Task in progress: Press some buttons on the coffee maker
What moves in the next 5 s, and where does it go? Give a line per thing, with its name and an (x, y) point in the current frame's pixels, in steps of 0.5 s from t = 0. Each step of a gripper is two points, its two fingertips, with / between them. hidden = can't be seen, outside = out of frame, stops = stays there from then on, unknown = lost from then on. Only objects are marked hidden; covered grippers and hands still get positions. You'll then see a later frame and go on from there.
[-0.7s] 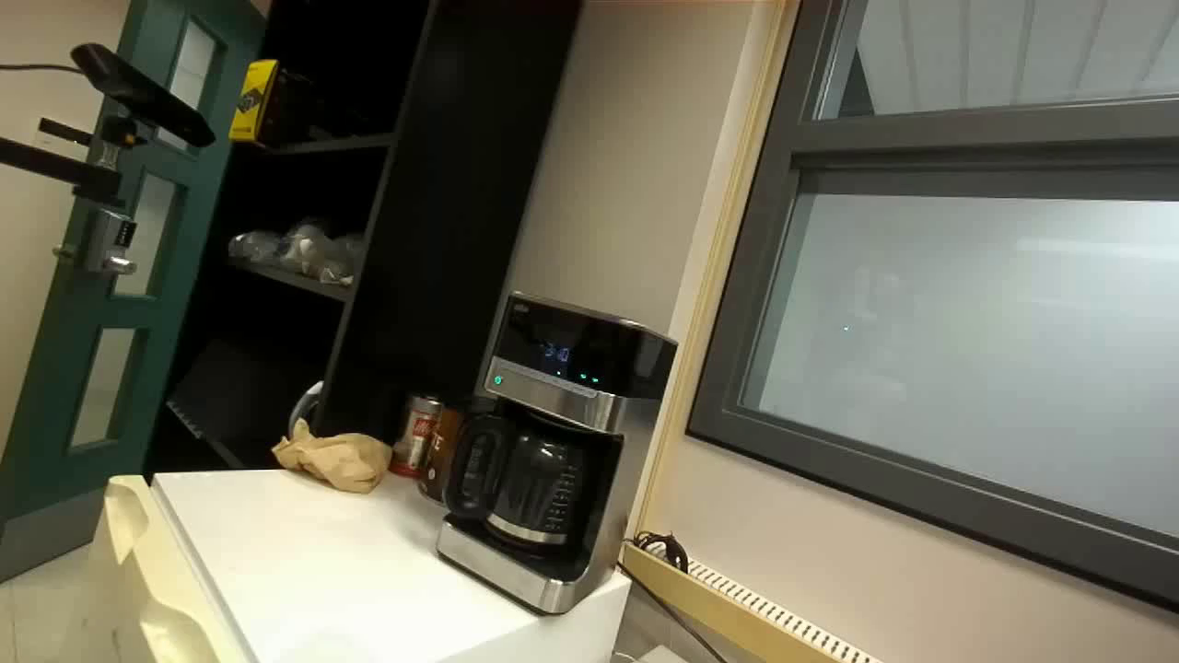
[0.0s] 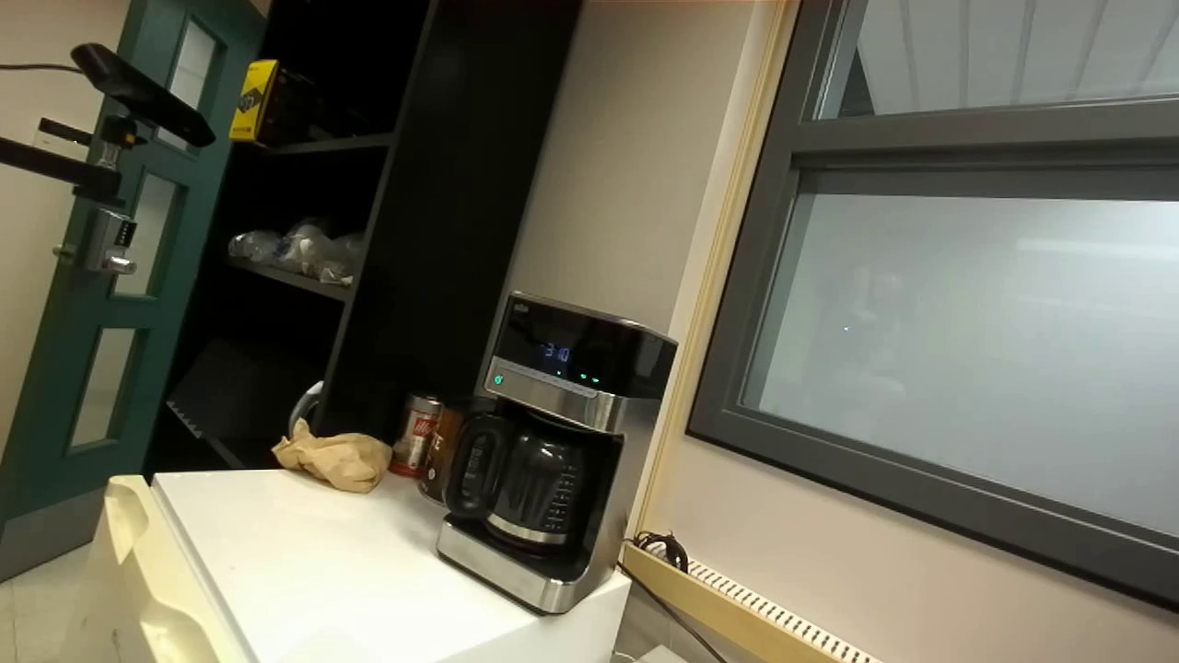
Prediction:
gripper: outside outside (345, 44)/(209, 125) (504, 246)/(441, 273) (534, 304)/(533, 305) (547, 334)/(546, 335) (569, 365)/(568, 366) (580, 386)/(579, 386) (587, 390)/(586, 390) (591, 398)/(590, 399) (588, 402)/(587, 403)

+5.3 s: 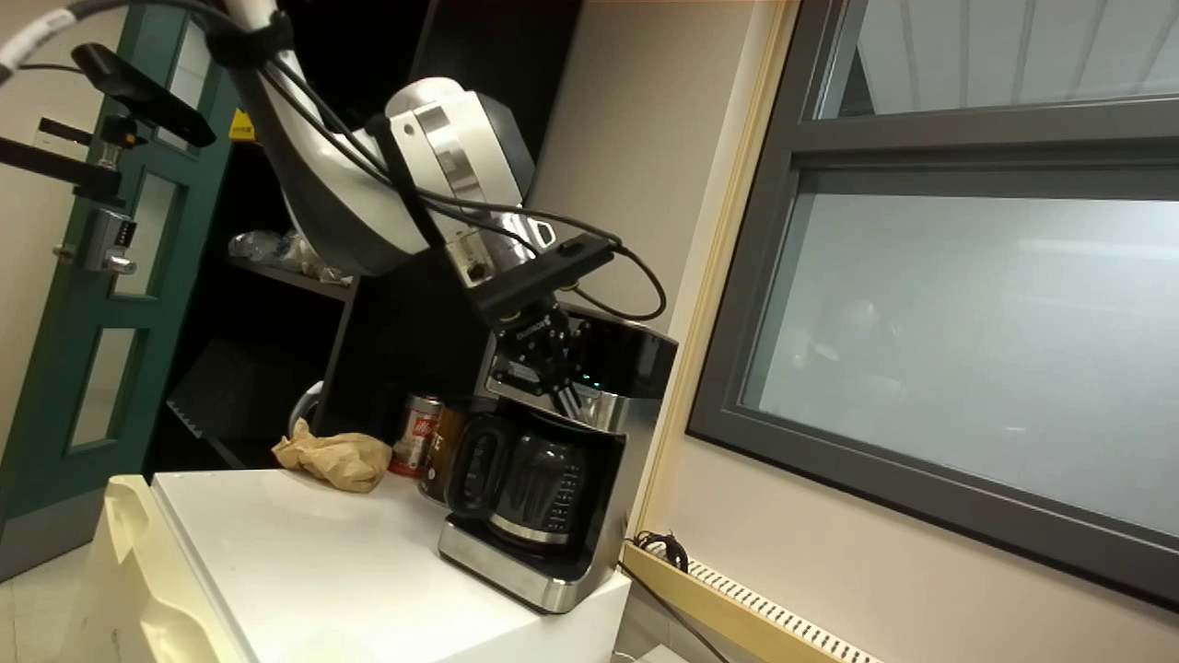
gripper: (573, 414)/(573, 414) (539, 423)/(538, 424) (494, 411)/(493, 412) (468, 399)/(467, 399) (473, 383)/(472, 384) (482, 376)/(481, 376) (488, 374)/(487, 374) (491, 375)/(490, 376) (501, 375)/(500, 376) (503, 383)/(502, 383) (501, 387)/(500, 388)

